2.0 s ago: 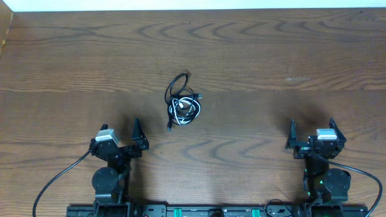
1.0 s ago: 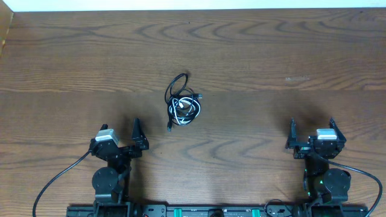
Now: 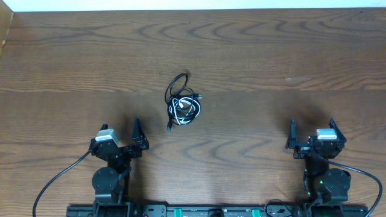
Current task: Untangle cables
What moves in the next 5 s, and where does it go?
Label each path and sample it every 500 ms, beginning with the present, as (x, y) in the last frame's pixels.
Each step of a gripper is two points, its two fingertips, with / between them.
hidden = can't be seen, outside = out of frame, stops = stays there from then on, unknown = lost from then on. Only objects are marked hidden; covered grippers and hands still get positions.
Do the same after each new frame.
robot's left gripper: (109, 124)/(140, 120) (110, 124)/(140, 120) (109, 124)/(140, 120) (110, 124)/(140, 120) (109, 124)/(140, 120) (109, 124)/(140, 120) (108, 126)/(135, 119) (97, 127)/(126, 117) (94, 123)/(124, 111) (101, 137)/(130, 126) (102, 136)/(132, 125)

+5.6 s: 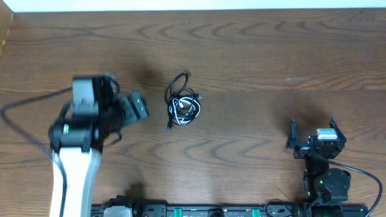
black cable: (182, 101) (182, 101) (182, 101) (182, 101) (182, 101) (182, 101) (182, 101) (182, 101) (181, 100) (181, 98) (176, 83)
white cable: (183, 110) (183, 110) (183, 110) (183, 110) (183, 110) (183, 110) (184, 110) (184, 109) (184, 107) (184, 106) (182, 77)
robot's left gripper: (118, 113)/(147, 102) (137, 107)/(164, 99) (158, 83)/(162, 82) (162, 89)/(163, 89) (163, 95)/(171, 94) (162, 95)/(171, 93) (165, 95)/(174, 94) (165, 96)/(174, 95) (163, 93)/(174, 91) (169, 93)/(170, 93) (163, 65)/(164, 65)
robot's right gripper: (293, 120)/(328, 119) (293, 120)/(328, 119) (293, 120)/(328, 119) (293, 120)/(328, 119) (293, 120)/(328, 119) (293, 120)/(328, 119) (293, 120)/(328, 119) (296, 120)/(332, 119) (301, 114)/(340, 114) (297, 100)/(340, 93) (277, 39)/(317, 14)

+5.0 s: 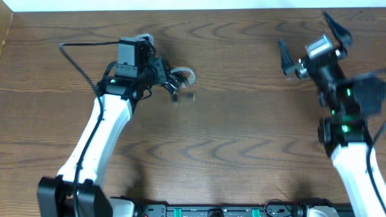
black cable: (176, 83) (162, 87) (160, 96) stops
white cable: (182, 77) (157, 84) (154, 98) (156, 94) (158, 91) stops
robot's left gripper: (163, 65)/(164, 65) (163, 69)/(164, 69) (166, 83)/(167, 82) (156, 94)/(180, 80) (143, 108)/(168, 94) (129, 112)/(155, 96) (128, 112)/(154, 96) (128, 112)/(154, 96) (128, 112)/(154, 96) (128, 112)/(154, 96) (128, 107)/(154, 91)
robot's right gripper: (277, 39)/(317, 14) (246, 51)/(269, 25) (239, 56)/(261, 36) (232, 42)/(257, 29) (214, 36)/(238, 21) (194, 32)/(209, 19) outside (201, 3)/outside (198, 4)/outside (199, 31)/(220, 18) (197, 59)/(205, 55)

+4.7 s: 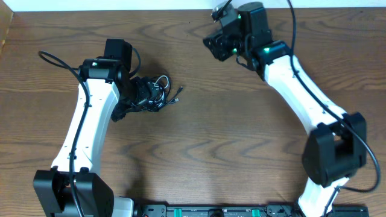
black cable: (158, 97) (158, 97) (158, 96) (159, 97) (175, 96) (185, 90) (183, 83) (181, 82) (182, 84) (180, 89) (183, 102)
white cable: (158, 90) (158, 90) (158, 89) (158, 91) (174, 90) (183, 86) (185, 82) (185, 83) (186, 84) (181, 84) (186, 98)
robot's left gripper: (128, 112)/(154, 96) (128, 103)/(154, 87) (133, 109)/(147, 98) (141, 108)/(148, 100) (171, 92)/(172, 91) (182, 77)/(182, 76) (184, 67)/(184, 66) (176, 63)/(176, 62) (177, 65)/(177, 61) (161, 85)/(162, 82) (167, 97)/(169, 91)
robot's right gripper: (204, 42)/(215, 35) (193, 60)/(201, 56) (176, 67)/(190, 61) (160, 74)/(174, 65) (193, 65)/(203, 62) (214, 61)/(224, 58) (193, 70)/(201, 60) (179, 78)/(186, 66) (180, 72)/(180, 71) (189, 75)/(190, 74) (190, 78)/(194, 74)

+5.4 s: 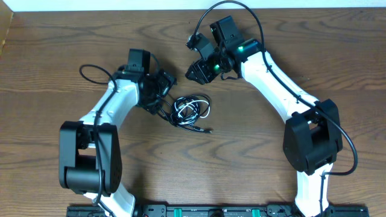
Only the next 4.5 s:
black cable: (186, 113) (185, 112) (183, 112) (182, 109) (182, 103) (183, 100) (184, 100) (179, 87) (177, 79) (183, 81)
white cable: (190, 110) (188, 109) (186, 107) (185, 104) (184, 99) (185, 96) (186, 97) (180, 82) (177, 74) (182, 75)
robot's left gripper: (164, 104)/(178, 83) (148, 113)/(171, 99) (145, 108)/(162, 102) (151, 106)/(167, 101) (154, 103)/(169, 97) (158, 96)/(172, 87) (162, 94)/(177, 85) (158, 95)/(172, 86) (156, 93)/(171, 83) (168, 79)/(169, 78)
robot's right gripper: (187, 77)/(196, 69) (201, 101)/(201, 101) (197, 111)/(197, 111) (188, 93)/(188, 93) (184, 84)/(184, 84) (182, 69)/(183, 68) (188, 99)/(209, 98) (184, 92)/(185, 92) (180, 84)/(189, 83) (186, 86)/(195, 84)

